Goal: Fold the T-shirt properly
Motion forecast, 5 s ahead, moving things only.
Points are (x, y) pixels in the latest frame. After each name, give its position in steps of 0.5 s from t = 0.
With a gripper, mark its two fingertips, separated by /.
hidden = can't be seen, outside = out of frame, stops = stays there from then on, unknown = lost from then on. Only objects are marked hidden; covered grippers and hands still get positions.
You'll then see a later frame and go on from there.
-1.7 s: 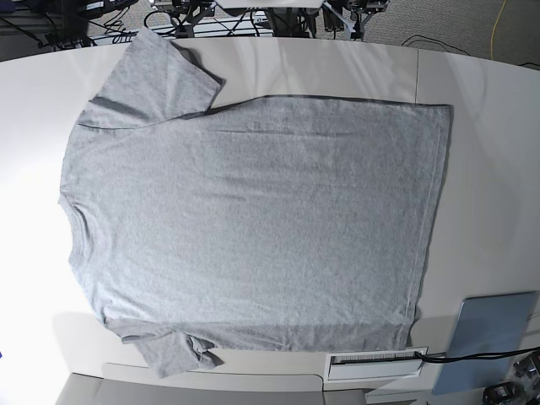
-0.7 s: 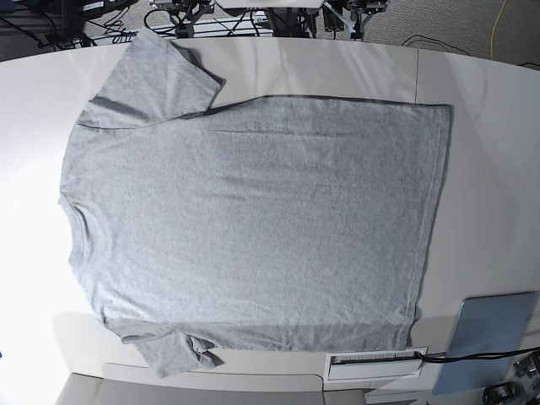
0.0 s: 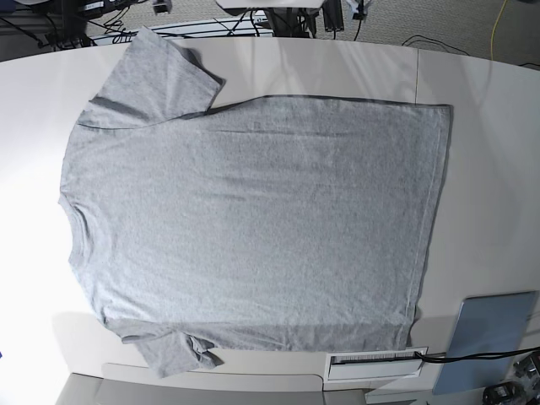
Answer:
robot's left gripper: outside (391, 1)/outside (432, 70)/(420, 59) (435, 121)/(421, 103) (435, 123)/(424, 105) (440, 140)/(432, 125) (427, 123)/(426, 121) (427, 124)/(426, 122) (427, 124)/(426, 122) (427, 124)/(426, 122) (421, 123)/(420, 121)
robot's right gripper: outside outside (108, 16)/(88, 29) (68, 58)/(46, 71) (68, 58)/(46, 71) (67, 56)/(46, 70) (62, 69)/(48, 89) (95, 68)/(86, 87) (112, 76)/(104, 95) (128, 87)/(120, 106) (109, 94)/(108, 96)

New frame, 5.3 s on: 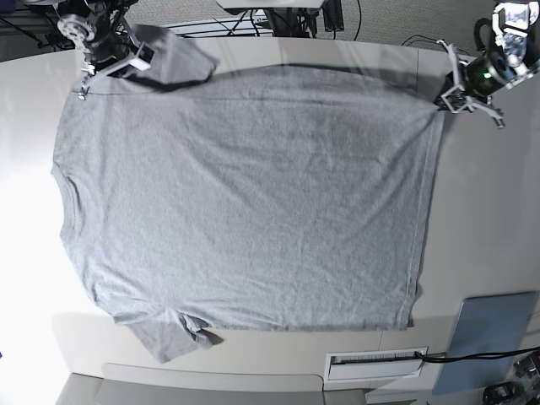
grey T-shirt: (240, 197) (241, 186) (243, 175) (244, 184) (245, 198) (246, 207) (246, 208) (246, 208) (246, 208) (244, 199) (243, 189)
robot's left gripper: (439, 111)/(438, 110) (445, 65)/(444, 63) (448, 65)/(446, 63) (456, 121)/(454, 119) (436, 142)/(434, 141) (436, 171)/(434, 169) (435, 167)/(433, 166) (462, 179)/(442, 170) (415, 161)/(414, 161) (416, 145)/(415, 145) (408, 119)/(408, 119)
robot's right gripper: (111, 70)/(110, 72) (105, 43)/(104, 45) (97, 46)/(96, 48) (96, 121)/(94, 123) (92, 152)/(91, 154) (96, 160)/(95, 162) (99, 165)/(94, 170) (98, 162)/(82, 175) (100, 164)/(99, 164) (93, 134)/(92, 134) (95, 111)/(95, 112)

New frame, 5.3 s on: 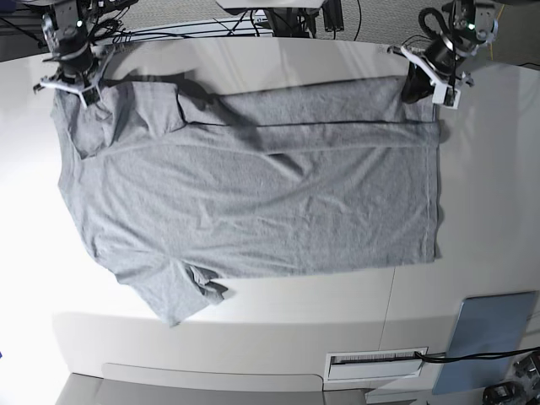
grey T-shirt: (242, 183) (245, 169) (248, 155) (251, 141) stops
robot's left gripper: (407, 96)/(407, 95) (437, 65)/(437, 65) (441, 90)/(436, 88) (466, 181)/(446, 178) (471, 221)/(454, 223) (456, 234)/(438, 235) (434, 228)/(420, 227) (433, 232)/(431, 232) stops
robot's right gripper: (93, 86)/(92, 86) (81, 52)/(81, 53) (55, 83)/(54, 83) (59, 141)/(36, 147) (95, 156)/(72, 164) (108, 152)/(85, 161) (108, 150)/(85, 159) (99, 169)/(78, 177) (109, 207)/(89, 214) (110, 238)/(92, 244) (132, 231)/(115, 237)

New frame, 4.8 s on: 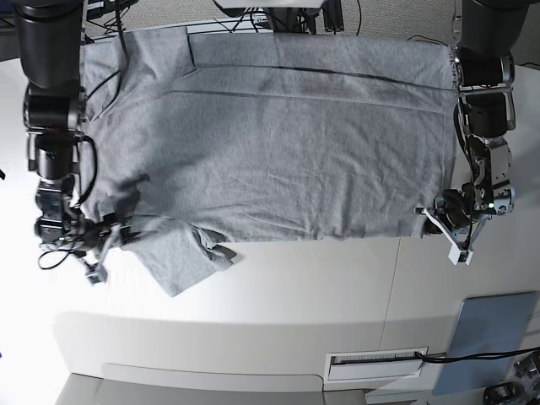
grey T-shirt: (252, 141) (254, 141) (255, 143) (256, 134) (256, 116) (254, 111) stops
robot's left gripper: (431, 232)/(430, 232) (432, 231)/(430, 230) (445, 252)/(444, 252) (452, 215)/(450, 215) (454, 170)/(453, 170) (454, 160)/(453, 160) (455, 158)/(453, 158) (455, 158)/(453, 158) (458, 158)/(450, 156) (466, 170)/(453, 166) (466, 170)/(453, 166)
robot's right gripper: (126, 230)/(109, 236) (127, 232)/(126, 232) (112, 245)/(111, 246) (95, 203)/(94, 204) (77, 158)/(76, 158) (82, 130)/(81, 130) (80, 121)/(79, 122) (88, 108)/(87, 109) (103, 108)/(85, 119) (103, 173)/(85, 177) (130, 179)/(113, 181)

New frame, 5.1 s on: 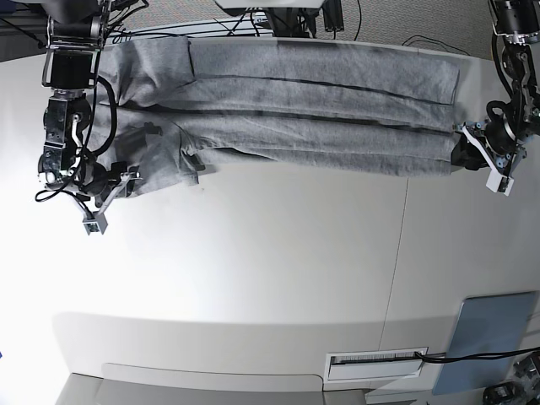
grey T-shirt: (253, 108) (253, 108) (253, 107) (253, 105) (253, 105) (253, 105) (253, 105) (253, 105) (262, 106) (284, 110) (296, 113)
robot's left gripper: (466, 170)/(453, 166) (466, 170)/(453, 166) (464, 168)/(452, 165) (464, 168)/(451, 165) (463, 168)/(450, 165) (463, 168)/(450, 165) (465, 149)/(446, 145) (452, 141)/(437, 141) (433, 139)/(424, 141) (436, 145)/(435, 145) (467, 162)/(466, 162)
robot's right gripper: (133, 180)/(116, 182) (126, 178)/(125, 178) (145, 152)/(144, 153) (167, 84)/(166, 85) (170, 75)/(169, 76) (184, 67)/(168, 82) (171, 75)/(154, 89) (171, 75)/(154, 89) (170, 74)/(153, 88) (169, 73)/(152, 87) (124, 101)/(105, 112)

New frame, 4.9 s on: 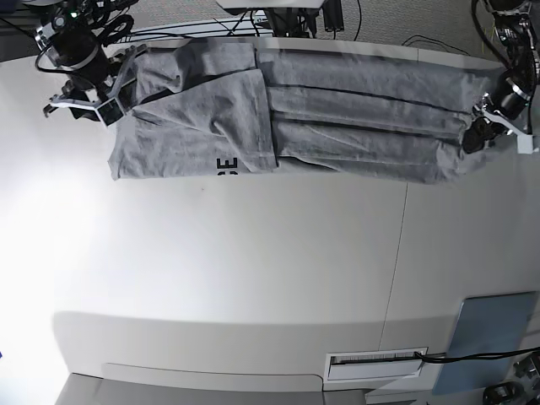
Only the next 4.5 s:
grey T-shirt: (300, 113) (280, 112) (259, 112) (241, 111) stops
robot's left gripper: (472, 154)/(471, 155) (384, 155)/(383, 155) (283, 140)/(282, 139) (244, 126)/(242, 125) (239, 138)/(236, 136) (237, 161)/(217, 145) (285, 177)/(265, 162) (335, 168)/(316, 153) (335, 169)/(314, 151) (336, 160)/(315, 142)
robot's right gripper: (127, 100)/(109, 111) (124, 101)/(105, 112) (123, 102)/(104, 113) (123, 102)/(104, 113) (123, 102)/(104, 113) (122, 103)/(104, 114) (113, 99)/(93, 108) (112, 92)/(95, 97) (128, 106)/(116, 108) (141, 98)/(130, 99)

